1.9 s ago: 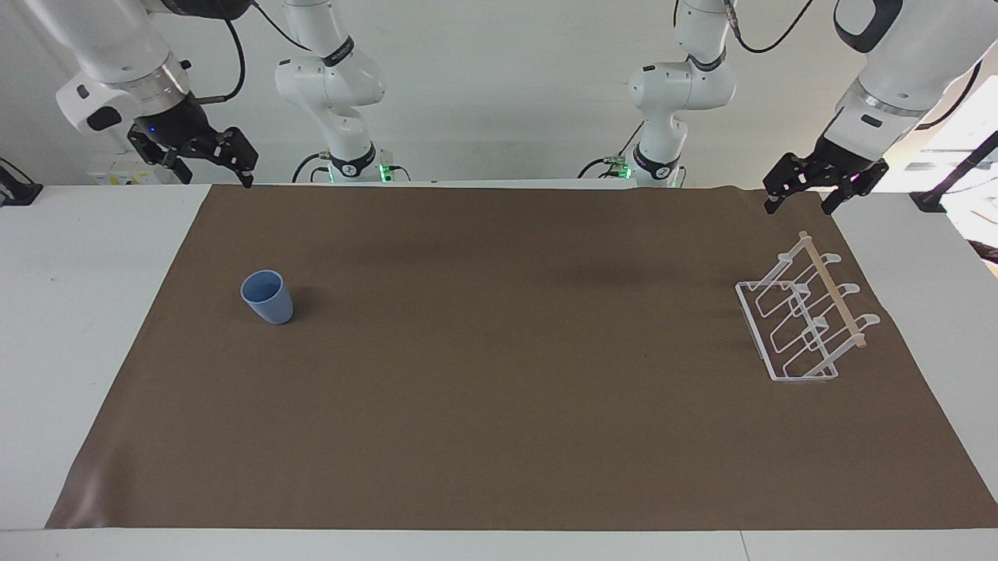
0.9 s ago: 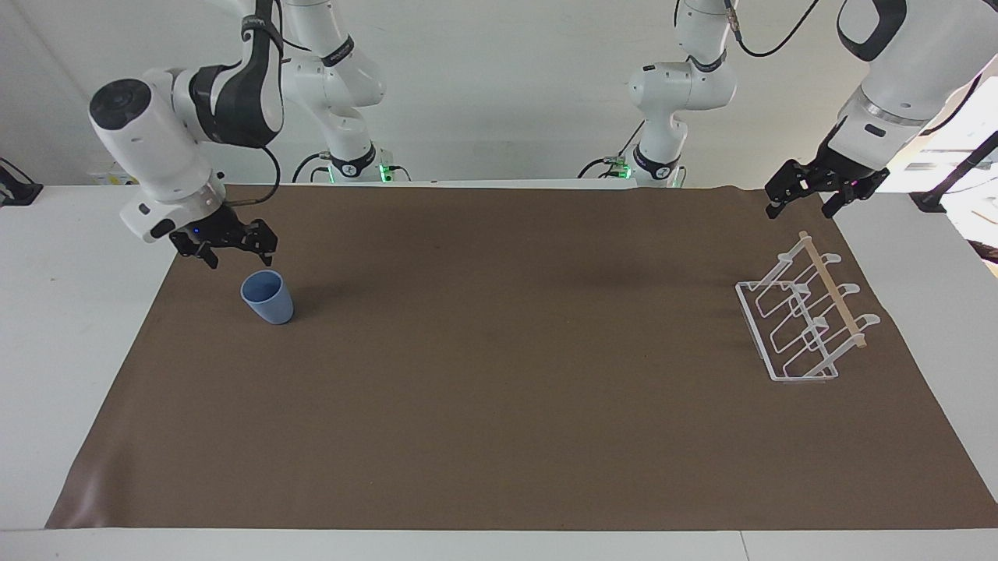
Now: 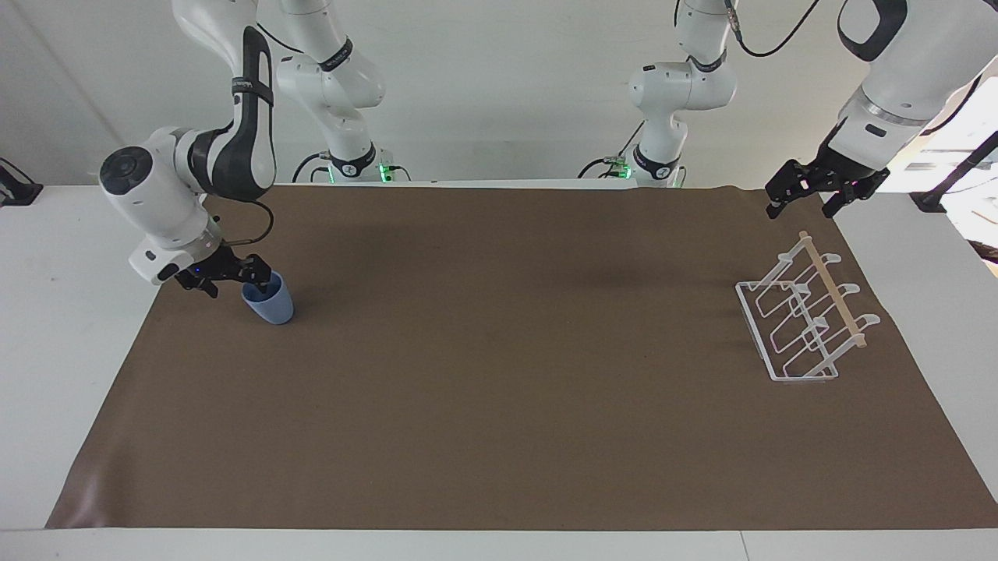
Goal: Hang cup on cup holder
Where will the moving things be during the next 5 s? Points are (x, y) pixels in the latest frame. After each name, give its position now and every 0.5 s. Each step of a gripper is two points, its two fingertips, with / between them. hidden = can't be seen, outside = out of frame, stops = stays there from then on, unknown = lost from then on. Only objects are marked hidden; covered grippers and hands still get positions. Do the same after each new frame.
blue cup: (268, 296) (269, 296) (293, 276) (383, 232) (512, 208) (584, 202) (594, 198) (597, 196) (599, 198) (632, 209) (734, 242)
robot's left gripper: (774, 213)/(826, 212) (774, 213)/(826, 212) (773, 212)/(825, 211) (769, 212)/(818, 206) (696, 224)/(717, 196) (659, 210)/(658, 171) (627, 210)/(628, 170) (592, 220)/(595, 187) (591, 220)/(594, 188) (614, 232)/(615, 201) (738, 265)/(744, 231)
robot's right gripper: (222, 298)/(266, 294) (245, 301)/(263, 299) (264, 287)/(266, 287) (356, 227)/(358, 226) (510, 214)/(512, 213) (568, 205)/(570, 205) (574, 202)/(576, 202) (577, 200)/(578, 200) (575, 201)/(582, 199) (504, 212)/(533, 200) (316, 234)/(358, 231)

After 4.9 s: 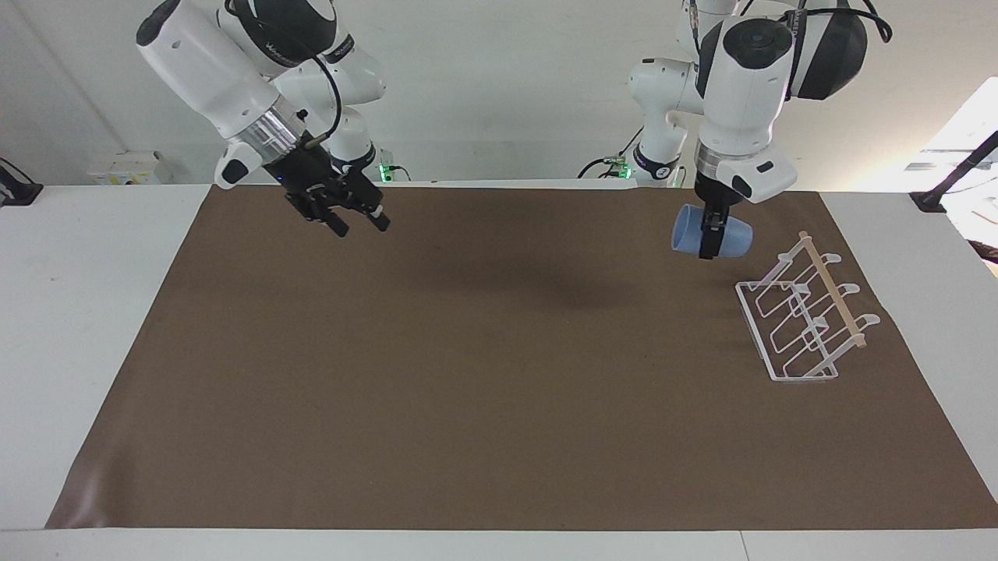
blue cup: (711, 234) (819, 275) (832, 298) (841, 296) (834, 296) (836, 297) (837, 304) (814, 323) (803, 331) stops
robot's left gripper: (710, 256)/(714, 224) (809, 298)/(819, 257) (834, 322)/(832, 279) (849, 320)/(841, 280) (843, 319)/(835, 278) (846, 319)/(838, 279) (844, 327)/(837, 287) (836, 338)/(830, 291) (815, 325)/(808, 277) (848, 282)/(850, 232) (800, 262)/(823, 221)
robot's right gripper: (347, 233)/(385, 228) (214, 187)/(271, 196) (187, 185)/(245, 193) (194, 184)/(252, 191) stops

